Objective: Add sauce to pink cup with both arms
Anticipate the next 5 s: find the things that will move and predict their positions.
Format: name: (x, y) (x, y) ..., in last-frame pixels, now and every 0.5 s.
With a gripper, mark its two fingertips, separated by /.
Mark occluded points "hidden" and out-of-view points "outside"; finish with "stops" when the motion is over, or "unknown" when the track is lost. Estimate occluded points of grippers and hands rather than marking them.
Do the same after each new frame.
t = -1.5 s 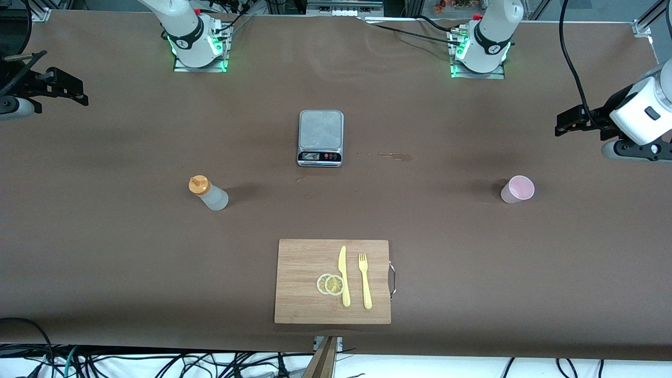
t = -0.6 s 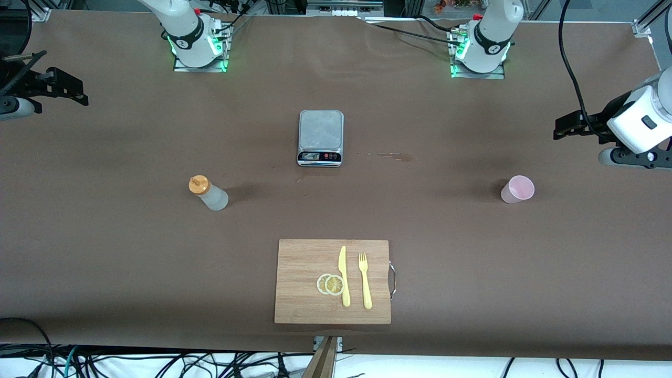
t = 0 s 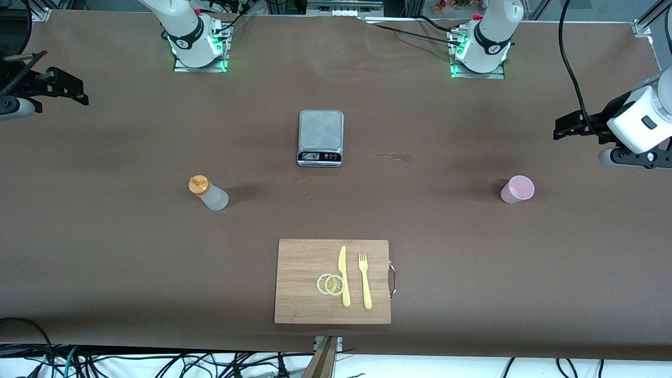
pink cup: (518, 190) (518, 190) (518, 190) (518, 190) (518, 190) (518, 190) (518, 190) (518, 190) (518, 190) (509, 191) (476, 196)
robot's left gripper: (556, 135)/(598, 139) (557, 137)/(598, 140) (555, 158)/(593, 159) (539, 178)/(571, 182) (532, 181)/(560, 183) (528, 186)/(555, 189) (524, 189)/(549, 191) (524, 189)/(543, 191) (528, 189)/(536, 190) (530, 190)/(531, 190) (499, 197)/(500, 197)

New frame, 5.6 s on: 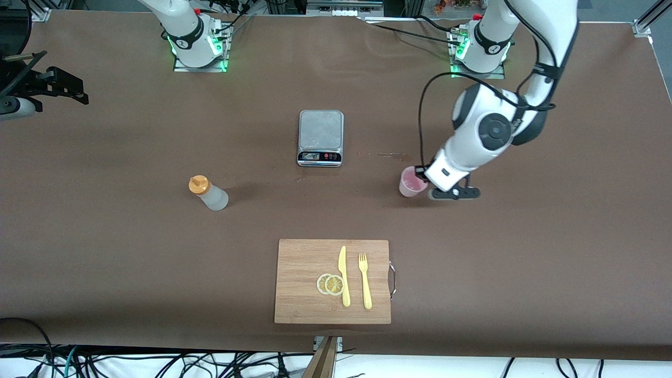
pink cup: (414, 182) (362, 152) (331, 127) (324, 122) stops
robot's left gripper: (423, 178)/(423, 178) (370, 147)/(370, 147) (342, 122)/(343, 122) (334, 117)/(335, 117) (327, 120)/(338, 120) (326, 121)/(358, 122) (431, 149)/(467, 150) (535, 139)/(574, 139) (559, 129)/(601, 132) stops
robot's right gripper: (42, 107)/(85, 100) (39, 107)/(82, 101) (36, 107)/(79, 101) (43, 112)/(84, 107) (45, 114)/(86, 107) (51, 115)/(92, 104) (72, 120)/(109, 101) (94, 143)/(122, 116) (121, 169)/(136, 136) (153, 192)/(154, 160) (184, 201)/(181, 172)

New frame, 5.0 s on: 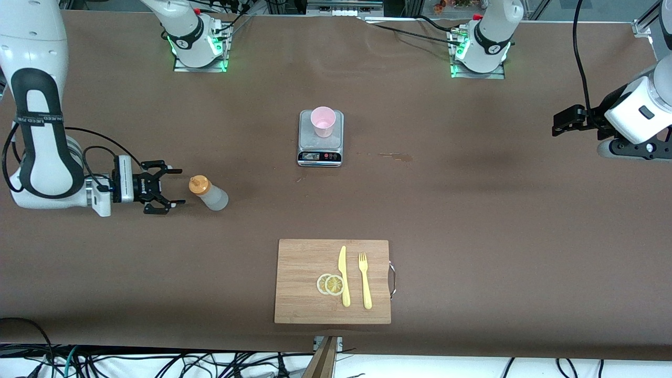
sauce bottle with orange cap: (209, 193) (209, 193) (209, 190) (210, 187) (214, 178) (232, 147) (250, 118) (257, 108) (267, 104) (275, 101) (278, 100)
robot's right gripper: (184, 201)/(181, 172) (201, 201)/(198, 174) (218, 203)/(215, 177) (226, 197)/(224, 184) (227, 186)/(226, 178) (244, 153)/(243, 146) (260, 125)/(260, 119) (267, 118)/(268, 111) (275, 117)/(276, 111) (280, 114)/(282, 108) (279, 112)/(281, 106)

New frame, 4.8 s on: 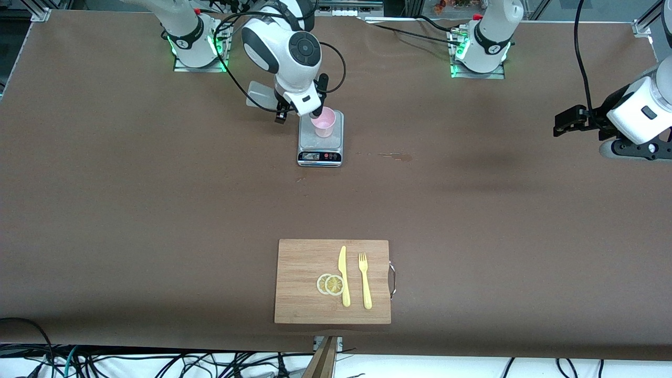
sauce bottle with orange cap: (277, 100) (278, 100) (277, 101) (260, 112) (241, 125) (209, 145) (177, 165) (179, 164) stops
robot's right gripper: (280, 113)/(282, 107) (280, 111)/(281, 106) (280, 112)/(282, 106) (274, 115)/(275, 108) (245, 132)/(246, 125) (210, 156)/(209, 149) (191, 169)/(189, 163) (189, 159)/(186, 154) (194, 156)/(191, 151) (198, 155)/(194, 147) (184, 173)/(173, 150)

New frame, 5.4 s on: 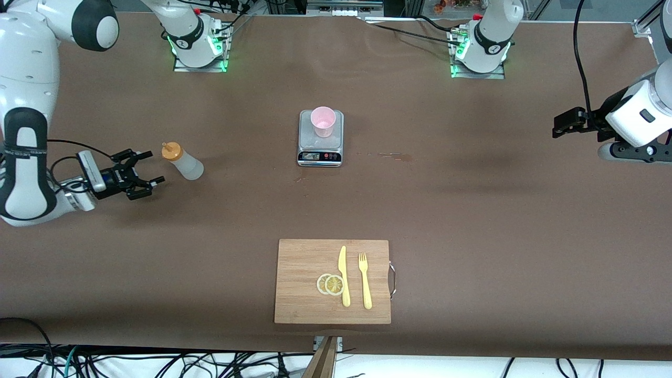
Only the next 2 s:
robot's right gripper: (164, 177)/(152, 154) (122, 177)/(110, 148) (94, 163)/(90, 127) (76, 135)/(90, 98) (61, 121)/(94, 93)

